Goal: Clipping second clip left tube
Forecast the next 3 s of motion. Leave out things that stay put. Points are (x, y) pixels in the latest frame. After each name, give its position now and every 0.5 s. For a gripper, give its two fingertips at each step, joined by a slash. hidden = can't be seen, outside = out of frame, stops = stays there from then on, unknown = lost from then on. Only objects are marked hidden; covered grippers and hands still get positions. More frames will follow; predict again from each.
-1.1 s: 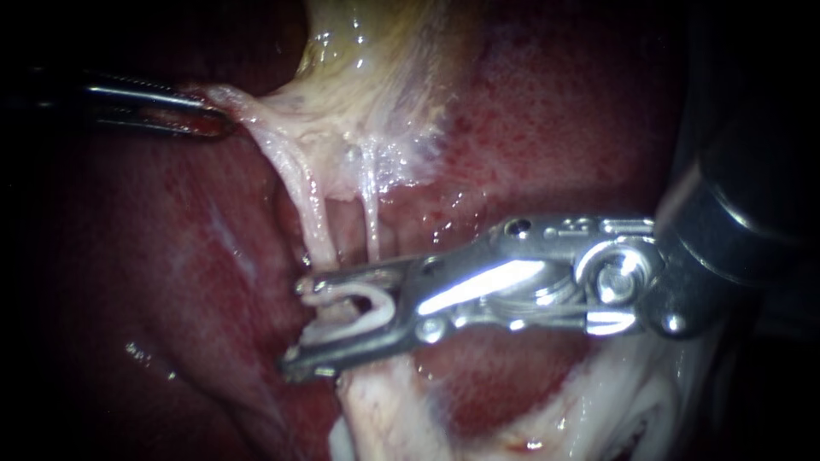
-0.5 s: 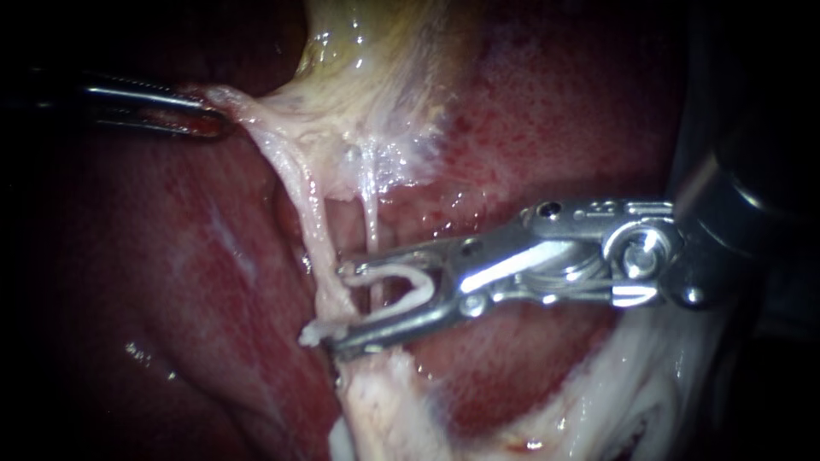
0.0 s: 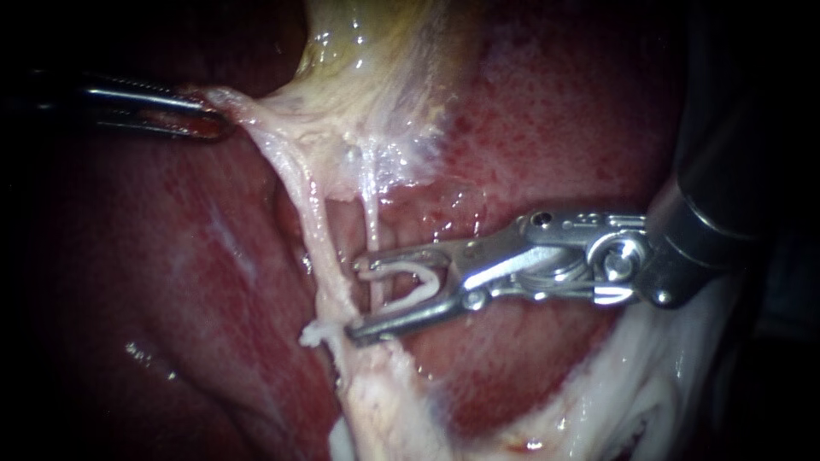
white surgical clip: (398, 289) (391, 284) (368, 295) (345, 305) (325, 324) (317, 339) (312, 342)
thick pale tissue tube: (316, 236) (316, 236) (316, 236) (316, 236) (313, 244) (309, 254) (308, 256)
right gripper: (356, 265)/(347, 336) (352, 259)/(342, 325) (329, 271)/(319, 337) (306, 284)/(296, 348) (283, 305)/(274, 368) (271, 326)/(264, 382) (265, 338)/(261, 372)

